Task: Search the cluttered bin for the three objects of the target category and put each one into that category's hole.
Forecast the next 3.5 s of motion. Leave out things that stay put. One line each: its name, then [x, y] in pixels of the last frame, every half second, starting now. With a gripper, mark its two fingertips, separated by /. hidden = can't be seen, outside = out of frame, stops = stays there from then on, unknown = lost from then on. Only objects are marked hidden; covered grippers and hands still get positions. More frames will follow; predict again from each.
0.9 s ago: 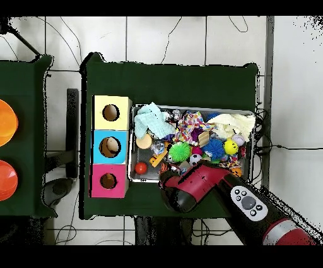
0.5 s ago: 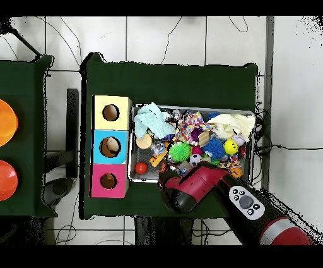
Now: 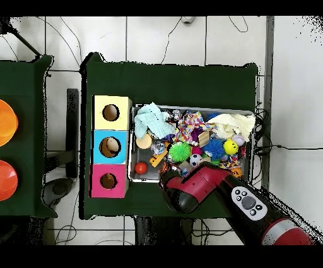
gripper: [163, 172]/[167, 164] [165, 172]/[169, 164] [165, 172]/[169, 164] [165, 172]/[169, 164] [166, 169]/[166, 169] [165, 170]/[165, 170] [164, 170]/[164, 170] [170, 171]/[170, 171]

